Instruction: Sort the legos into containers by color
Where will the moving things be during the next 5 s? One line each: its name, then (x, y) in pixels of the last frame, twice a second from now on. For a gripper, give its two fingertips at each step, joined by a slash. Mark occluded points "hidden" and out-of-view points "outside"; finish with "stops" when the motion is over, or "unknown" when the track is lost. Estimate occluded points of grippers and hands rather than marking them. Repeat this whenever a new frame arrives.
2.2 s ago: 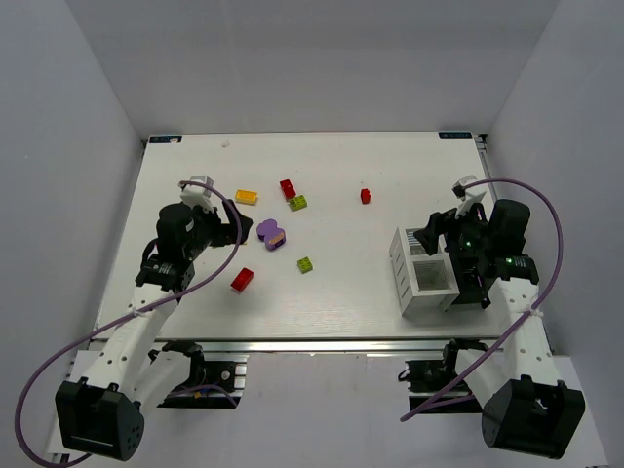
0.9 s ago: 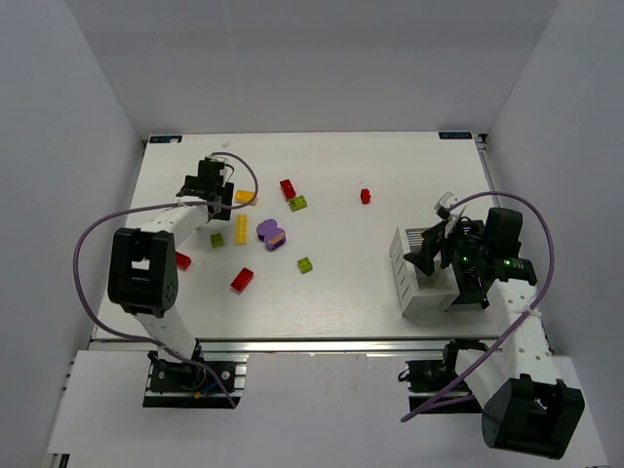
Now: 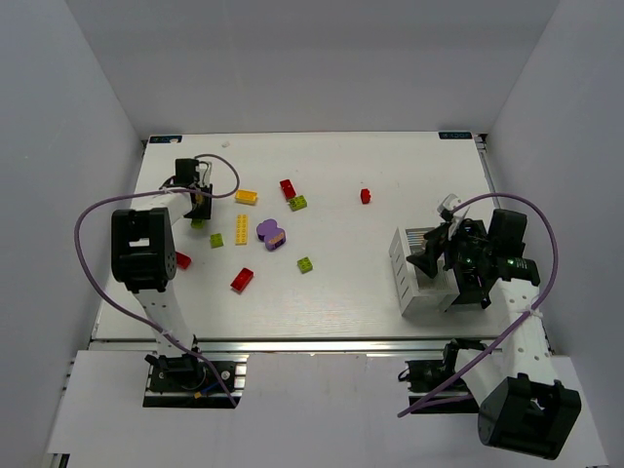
long lime green brick: (198, 219) (255, 199) (341, 193) (419, 217) (426, 235) (419, 249) (418, 251) hidden hidden hidden hidden
robot's left gripper: (194, 215)/(207, 216) (245, 179)/(255, 181) (345, 198)/(350, 203) (420, 212)/(426, 218) (430, 222)/(436, 228) (430, 221)/(435, 227) (286, 178)/(308, 182) (214, 248)/(247, 243) (189, 243)/(222, 234) (184, 243)/(216, 232) (200, 244)/(221, 239)
robot's right gripper: (407, 256)/(424, 235) (415, 245)/(415, 245) (436, 222)/(436, 222) (458, 214)/(458, 214) (458, 214)/(458, 214) (456, 215)/(456, 215) (406, 232)/(421, 214) (334, 264)/(333, 235) (310, 281)/(298, 255) (303, 274)/(294, 253) (304, 269)/(300, 259)

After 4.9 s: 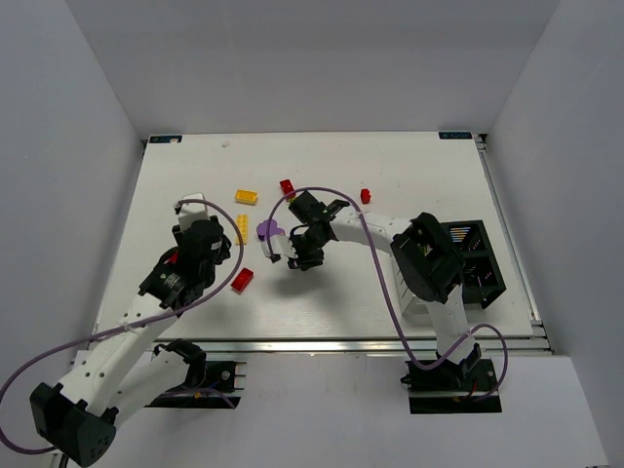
small lime green square brick: hidden hidden hidden hidden hidden hidden (229, 227) (257, 191) (359, 212) (410, 219) (427, 235)
robot's left gripper: (198, 243)/(219, 237) (203, 252)/(232, 246) (208, 243)/(236, 236) (209, 242)/(237, 235) (212, 240)/(233, 235) (206, 244)/(230, 239) (210, 240)/(225, 237) (237, 199)/(248, 198) (355, 215)/(359, 220) (414, 210)/(421, 216) (419, 231)/(427, 237)
robot's right gripper: (304, 269)/(300, 259) (320, 233)/(320, 220) (390, 227)/(397, 217) (413, 232)/(422, 224) (414, 228)/(418, 224) (412, 225)/(425, 215) (415, 224)/(429, 214) (418, 223)/(429, 215) (444, 212)/(444, 212) (462, 208)/(462, 208) (463, 209)/(463, 209)

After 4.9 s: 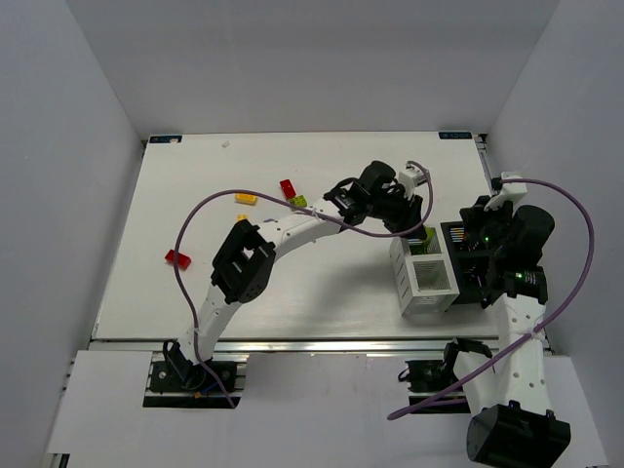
small lime green square brick: (428, 234) (416, 246) stops
medium lime green brick: (297, 203) (297, 203) (297, 203) hidden hidden (307, 201) (367, 193) (423, 216) (428, 228) (423, 242) (421, 246)
robot's left gripper: (419, 231)/(427, 237) (424, 223)/(427, 225) (321, 184)/(348, 184) (284, 216)/(312, 210) (280, 207)/(305, 201) (289, 205)/(306, 201) (367, 186)/(378, 193) (418, 215)/(424, 225) (425, 226)/(432, 236) (423, 224)/(432, 236) (426, 226)/(426, 226)
robot's right gripper: (463, 209)/(463, 209) (460, 210)/(460, 210) (439, 216)/(451, 211) (436, 217)/(450, 211) (436, 217)/(450, 211) (435, 217)/(450, 211) (436, 217)/(448, 212) (449, 214)/(449, 214) (457, 212)/(457, 212) (458, 212)/(458, 212) (450, 213)/(453, 212)

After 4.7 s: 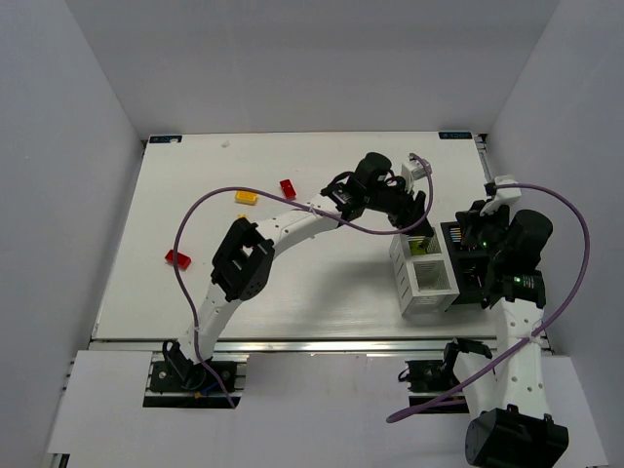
purple rounded lego piece: hidden hidden (267, 228) hidden (267, 228) hidden hidden (272, 240) (304, 249) (311, 241) (313, 244)
purple curved lego piece: hidden hidden (273, 236) (273, 236) (273, 236) (273, 236) hidden (279, 241) (314, 249) (321, 242) (324, 245)
purple piece with orange face: hidden (276, 241) (276, 241) (276, 241) (276, 241) hidden hidden hidden (321, 250) (328, 243) (332, 246)
robot's left gripper: (425, 222)/(434, 234) (386, 220)/(386, 220) (231, 231)/(264, 237) (169, 237)/(207, 227) (160, 238)/(198, 226) (162, 237)/(200, 225) (163, 237)/(201, 226) (187, 231)/(224, 225) (249, 229)/(281, 228) (287, 252)/(313, 246) (301, 252)/(324, 247)
robot's right gripper: (458, 212)/(458, 212) (417, 232)/(431, 219) (335, 263)/(341, 234) (275, 248)/(293, 230) (262, 244)/(283, 227) (266, 248)/(288, 232) (266, 245)/(283, 232) (277, 253)/(290, 238) (321, 267)/(320, 242) (328, 252)/(328, 225) (327, 258)/(325, 231)

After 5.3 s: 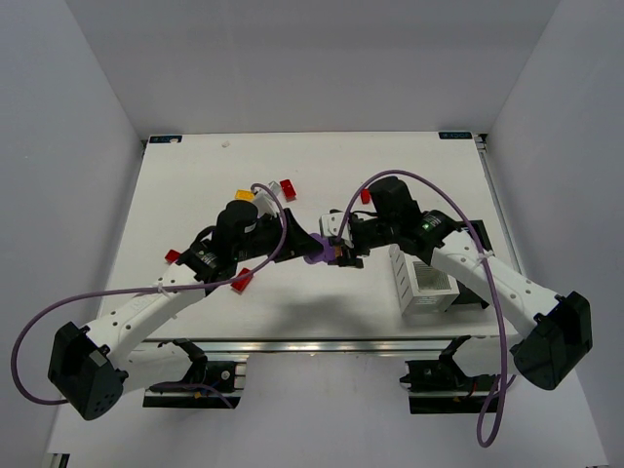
purple rounded lego piece: (313, 249) (303, 238) (315, 238) (368, 254) (412, 260) (433, 260) (428, 281) (422, 284) stops
purple curved lego piece: (325, 251) (336, 235) (345, 223) hidden (459, 172) (468, 180) (461, 189) (437, 215) (417, 243) stops
purple piece with orange face: (333, 252) (343, 236) (351, 224) hidden hidden hidden (467, 189) (445, 215) (425, 244) stops
robot's left gripper: (311, 248)/(322, 245) (307, 241)/(316, 238) (309, 226)/(319, 225) (370, 254)/(376, 261) (416, 261)/(420, 271) (436, 256)/(440, 268) (440, 257)/(448, 274) (393, 241)/(395, 245) (372, 234)/(390, 251) (397, 230)/(412, 244) (404, 231)/(421, 243)
robot's right gripper: (327, 262)/(323, 234) (328, 253)/(326, 225) (357, 209)/(369, 184) (428, 173)/(455, 156) (449, 182)/(478, 169) (452, 189)/(481, 175) (449, 197)/(476, 183) (427, 220)/(444, 194) (411, 260)/(414, 229) (410, 259)/(413, 229) (410, 254)/(414, 224)

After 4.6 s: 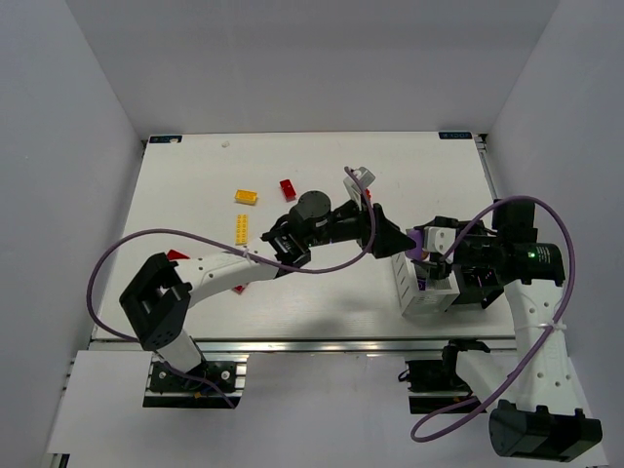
purple curved lego piece: (414, 244) (416, 241) (417, 237) (411, 232) (396, 224) (376, 217) (374, 228) (371, 237) (371, 235) (363, 223) (365, 222)
purple piece with orange face: (422, 245) (423, 241) (424, 238) (418, 234) (403, 226) (383, 218) (381, 229) (378, 238) (378, 235) (386, 226) (410, 231)
robot's left gripper: (399, 229)/(414, 243) (406, 231)/(422, 242) (414, 232)/(422, 236) (418, 232)/(425, 236) (404, 227)/(412, 231) (372, 212)/(379, 218) (367, 226)/(369, 236) (372, 229)/(372, 239) (372, 226)/(373, 237) (357, 207)/(362, 217) (358, 213)/(363, 223)
robot's right gripper: (410, 258)/(413, 228) (410, 253)/(414, 223) (412, 251)/(416, 221) (414, 251)/(420, 220) (412, 253)/(422, 218) (399, 235)/(415, 208) (392, 235)/(391, 212) (379, 242)/(376, 219) (376, 235)/(375, 225) (382, 228)/(384, 218) (415, 223)/(424, 213)

